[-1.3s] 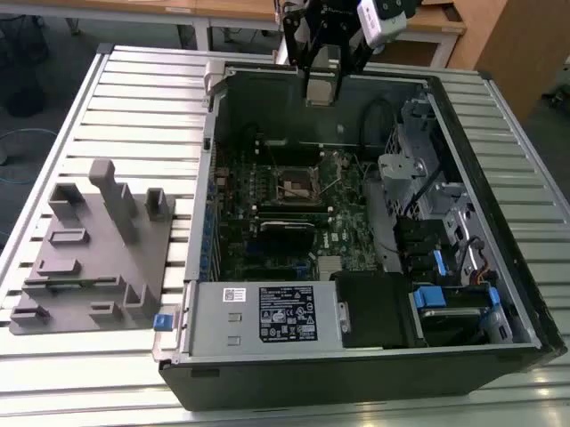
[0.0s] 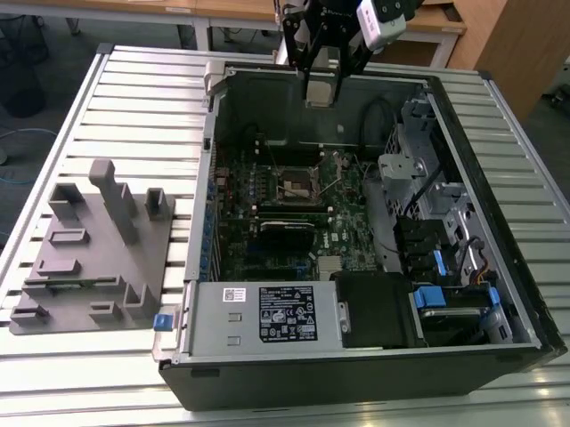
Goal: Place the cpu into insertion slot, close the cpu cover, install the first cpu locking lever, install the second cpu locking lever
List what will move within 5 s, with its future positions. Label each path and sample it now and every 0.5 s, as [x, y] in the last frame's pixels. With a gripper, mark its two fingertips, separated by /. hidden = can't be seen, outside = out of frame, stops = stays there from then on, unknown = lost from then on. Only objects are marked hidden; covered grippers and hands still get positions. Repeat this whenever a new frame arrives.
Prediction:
square silver CPU: [320, 93] [319, 94] [319, 96] [319, 97] [319, 98] [319, 99] [318, 100] [318, 102] [318, 105] [318, 108] [317, 113]
gripper: [318, 113]/[290, 111] [318, 113]/[290, 111] [318, 114]/[290, 112] [318, 114]/[290, 112] [318, 115]/[290, 113] [318, 115]/[290, 113] [317, 117]/[289, 115] [317, 118]/[289, 117] [317, 121]/[289, 119] stops

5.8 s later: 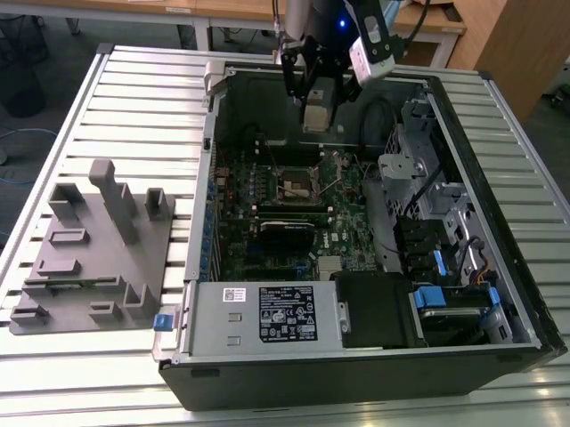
square silver CPU: [316, 119] [315, 125] [315, 130] [314, 131] [314, 132] [314, 136] [313, 137] [313, 137] [313, 138] [312, 140] [312, 143]
gripper: [315, 133]/[288, 131] [314, 138]/[288, 136] [314, 142]/[287, 141] [313, 143]/[287, 141] [313, 144]/[287, 142] [313, 147]/[287, 145] [313, 148]/[287, 146] [313, 148]/[287, 146] [313, 148]/[287, 146] [312, 150]/[286, 149] [312, 154]/[286, 152]

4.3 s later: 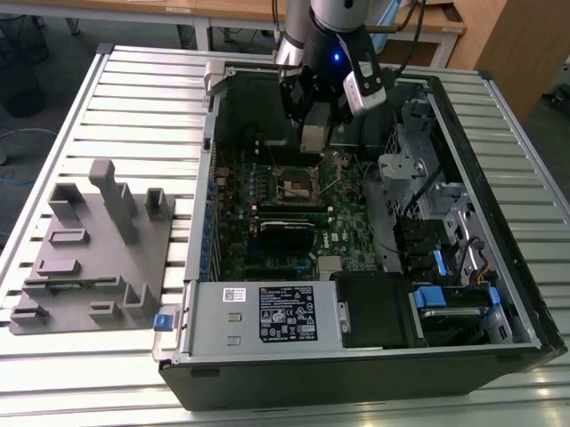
square silver CPU: [313, 139] [312, 142] [312, 144] [311, 147] [311, 150] [311, 151] [311, 152] [311, 154] [311, 157] [310, 161] [308, 164]
gripper: [312, 149]/[286, 147] [312, 152]/[286, 151] [311, 156]/[286, 154] [311, 157]/[286, 156] [311, 157]/[286, 156] [311, 159]/[285, 158] [311, 160]/[285, 159] [311, 160]/[285, 159] [310, 163]/[285, 162] [309, 167]/[285, 166] [305, 171]/[281, 169]

